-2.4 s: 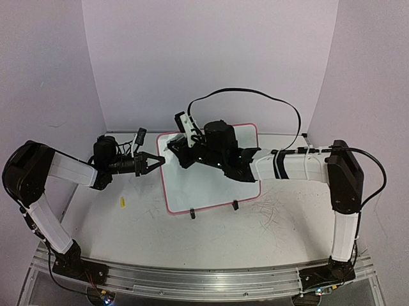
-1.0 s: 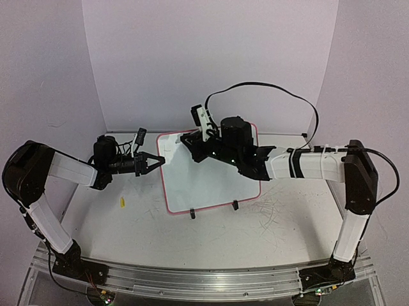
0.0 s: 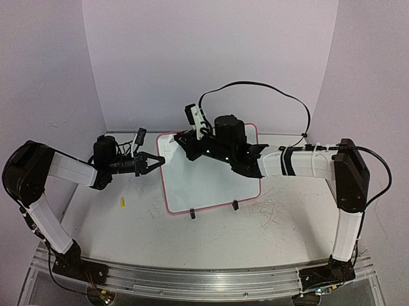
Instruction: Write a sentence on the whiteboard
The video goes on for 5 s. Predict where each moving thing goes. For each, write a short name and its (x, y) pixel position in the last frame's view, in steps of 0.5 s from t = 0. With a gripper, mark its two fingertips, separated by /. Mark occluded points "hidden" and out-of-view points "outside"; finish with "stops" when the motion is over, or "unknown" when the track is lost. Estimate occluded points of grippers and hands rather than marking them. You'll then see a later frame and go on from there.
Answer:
whiteboard marker: (181, 136) (180, 139) (180, 143) (180, 146) (183, 146) (185, 140) (186, 140) (184, 141) (184, 142) (184, 144) (185, 148)
robot's right gripper: (176, 137)/(177, 136) (175, 138)/(177, 137) (176, 139)/(177, 138) (176, 148)/(178, 147) (179, 149)/(180, 148) (182, 141)/(184, 140) (181, 143)/(182, 142) (180, 143)/(181, 142) (180, 143)/(181, 142) (180, 146)/(182, 145) (183, 150)/(184, 149)

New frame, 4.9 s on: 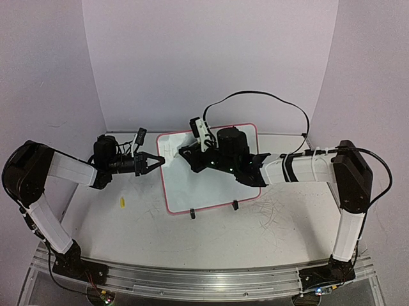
whiteboard marker: (185, 149) (186, 147) (187, 144) (186, 141) (187, 139) (190, 136) (191, 137) (191, 138) (189, 138) stops
robot's right gripper: (181, 150)/(183, 150) (183, 149)/(185, 148) (183, 145)/(185, 144) (182, 141)/(183, 141) (181, 142)/(182, 142) (190, 129)/(192, 128) (186, 141)/(188, 140) stops

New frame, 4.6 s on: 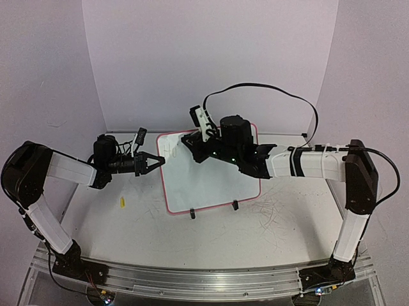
whiteboard marker: (187, 137) (188, 139) (187, 140) (186, 142) (186, 141) (186, 141) (187, 141) (188, 140) (189, 143) (190, 150) (190, 145)
robot's right gripper: (183, 139)/(184, 138) (183, 141)/(185, 140) (183, 142)/(185, 141) (182, 143)/(184, 143) (182, 143)/(184, 142) (182, 142)/(184, 141) (184, 141)/(185, 141) (184, 142)/(186, 141) (185, 145)/(187, 144) (186, 152)/(188, 151) (186, 150)/(187, 149)

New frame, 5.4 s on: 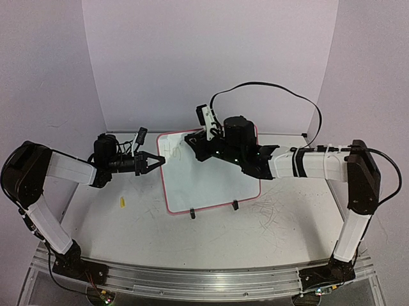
whiteboard marker: (190, 136) (190, 138) (189, 137) (188, 138) (188, 140) (189, 141) (192, 142) (194, 145) (191, 143) (198, 142) (198, 140)
robot's right gripper: (186, 138)/(188, 138) (185, 140)/(186, 139) (184, 139)/(185, 138) (184, 139)/(186, 139) (183, 142)/(185, 141) (184, 142)/(186, 141) (188, 143)/(190, 143) (191, 146)/(193, 145) (187, 145)/(189, 144) (194, 142)/(196, 141) (193, 143)/(194, 143)

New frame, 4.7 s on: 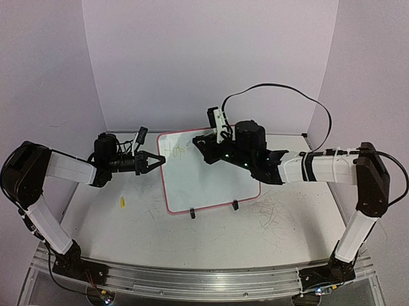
whiteboard marker: (199, 140) (198, 140) (197, 140) (197, 141) (199, 141) (199, 140) (198, 139) (196, 140) (196, 144) (199, 146) (215, 138)
robot's right gripper: (194, 140)/(196, 140) (192, 142)/(194, 142) (192, 143)/(194, 142) (194, 142)/(196, 141) (196, 141)/(197, 141) (196, 141)/(197, 141) (194, 139)/(196, 139) (193, 140)/(195, 139) (192, 144)/(194, 144) (194, 149)/(196, 148) (212, 137)/(213, 136)

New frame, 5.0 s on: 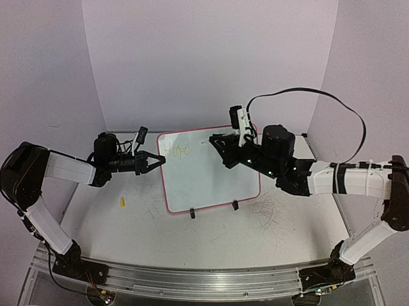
whiteboard marker: (215, 138) (217, 140) (214, 141) (210, 141) (206, 139) (203, 137) (202, 136) (202, 136) (203, 133) (202, 135) (203, 141)
robot's right gripper: (211, 139)/(212, 138) (213, 139)/(214, 138) (211, 143)/(212, 142) (207, 143)/(208, 142) (200, 139)/(201, 138) (202, 135)/(203, 135) (200, 138)/(202, 137) (197, 137)/(199, 136) (198, 135)/(199, 134) (198, 135)/(200, 135) (200, 139)/(201, 138)

